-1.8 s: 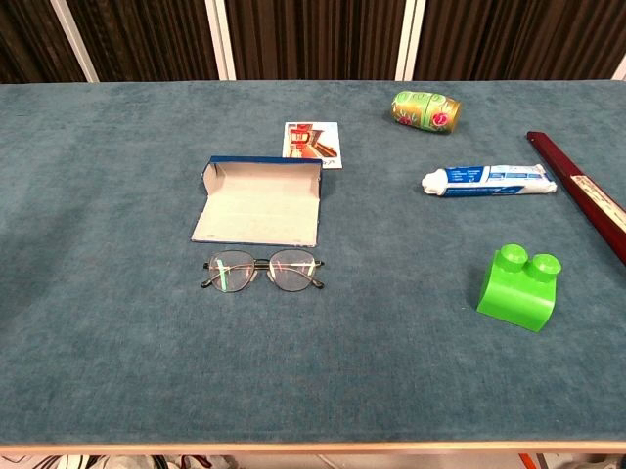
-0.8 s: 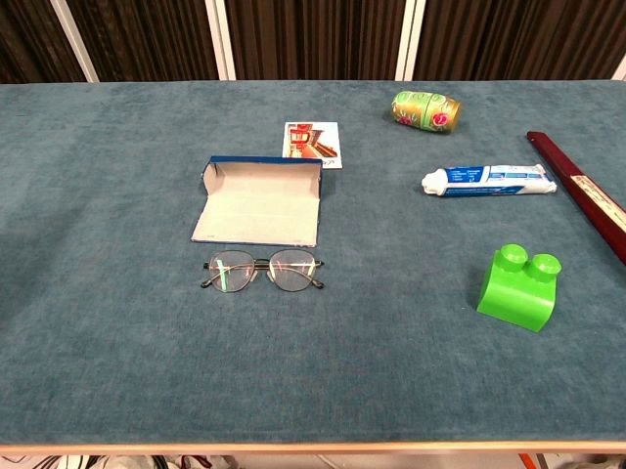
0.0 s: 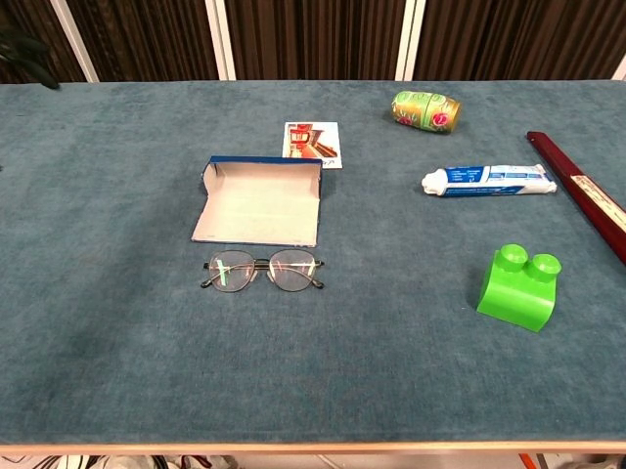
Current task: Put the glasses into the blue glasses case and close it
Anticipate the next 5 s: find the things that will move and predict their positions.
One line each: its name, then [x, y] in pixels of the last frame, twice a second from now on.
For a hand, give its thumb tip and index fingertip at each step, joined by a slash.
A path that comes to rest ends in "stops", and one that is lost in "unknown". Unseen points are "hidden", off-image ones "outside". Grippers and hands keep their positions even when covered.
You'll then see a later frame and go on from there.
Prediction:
wire-frame glasses: [262, 271] [262, 271] [262, 271] [262, 271] [262, 271] [262, 271] [260, 269] [261, 269] [262, 266] [264, 250] [264, 229]
five-fingered robot hand: [0, 168]/[57, 87] [126, 165]/[158, 127] [193, 216]/[214, 184] [240, 252]/[252, 226] [252, 259]/[259, 239] [258, 265]/[261, 248] [261, 267]/[264, 257] [264, 265]/[266, 257] [266, 261]/[269, 254] [266, 246]/[268, 239] [264, 226]/[266, 219]

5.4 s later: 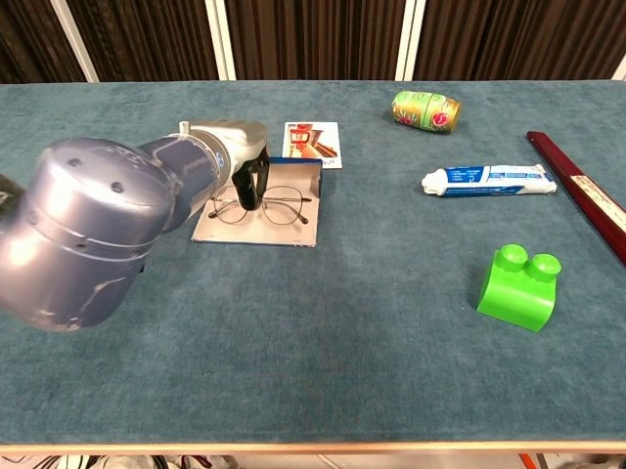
wire-frame glasses: [258, 204] [275, 195] [284, 187] [272, 177] [260, 178] [260, 184] [262, 187] [264, 191] stops
five-fingered robot hand: [256, 204]/[260, 195] [272, 196]/[276, 187] [278, 188]/[282, 180] [268, 179]/[272, 170] [258, 180]/[262, 171] [259, 186]/[263, 176] [258, 187]/[262, 177] [260, 187]/[264, 175] [267, 182]/[272, 161] [258, 188]/[267, 150] [246, 207]/[259, 155]

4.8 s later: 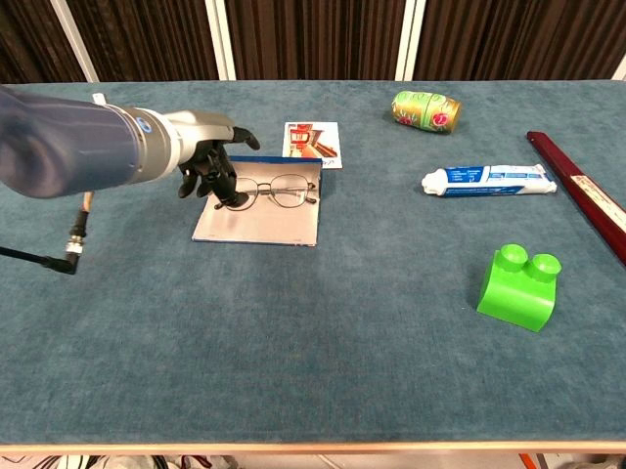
wire-frame glasses: [264, 191] [264, 191] [264, 191] [264, 191] [262, 189] [260, 185] [259, 181] stops
five-fingered robot hand: [246, 198]/[257, 148] [246, 219]/[261, 165] [246, 234]/[263, 180] [246, 241]/[263, 187] [245, 240]/[261, 186] [248, 233]/[263, 182] [249, 227]/[263, 177] [253, 223]/[266, 173] [260, 221]/[276, 167] [248, 232]/[274, 167] [240, 245]/[271, 179]

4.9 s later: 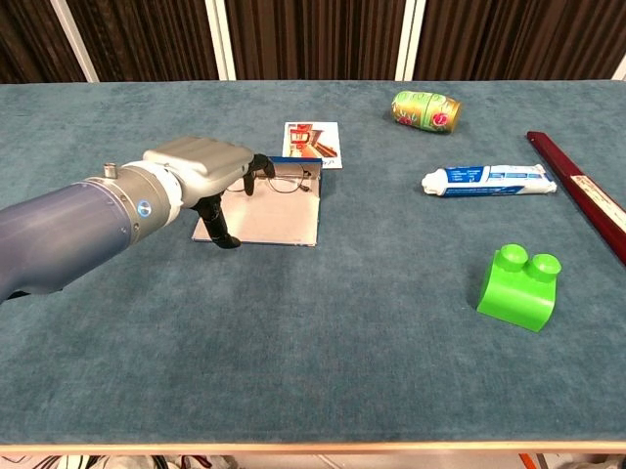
blue glasses case: [259, 200] [259, 200] [259, 200] [260, 198] [262, 189] [264, 180] [267, 177] [267, 177] [266, 176] [265, 177] [265, 187]
five-fingered robot hand: [240, 243]/[271, 177] [241, 252]/[273, 186] [244, 249]/[276, 183] [246, 246]/[280, 183] [246, 231]/[276, 186] [249, 209]/[272, 179] [257, 189]/[272, 168] [255, 192]/[264, 178] [251, 189]/[257, 179] [248, 188]/[253, 179] [236, 195]/[241, 186]

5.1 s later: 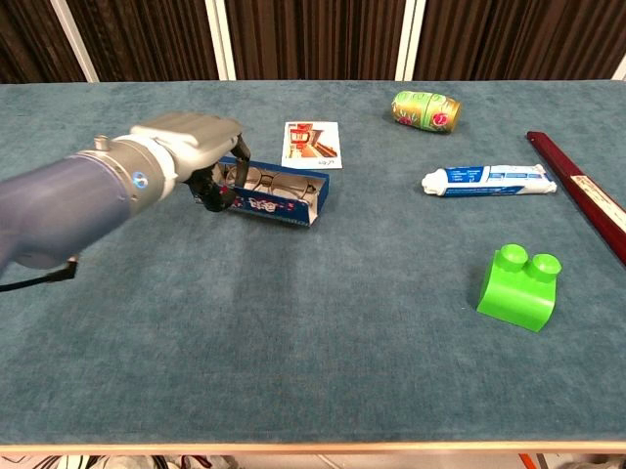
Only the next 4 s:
wire-frame glasses: [266, 184] [253, 192] hidden hidden hidden hidden hidden hidden hidden
blue glasses case: [265, 190] [250, 195] [258, 199] [263, 198] stops
five-fingered robot hand: [234, 196]/[239, 188] [218, 178]/[224, 170] [238, 177]/[243, 169] [249, 174]/[254, 165] [254, 172]/[260, 162] [258, 176]/[265, 165] [260, 179]/[279, 134] [247, 163]/[273, 98] [121, 146]/[156, 61]

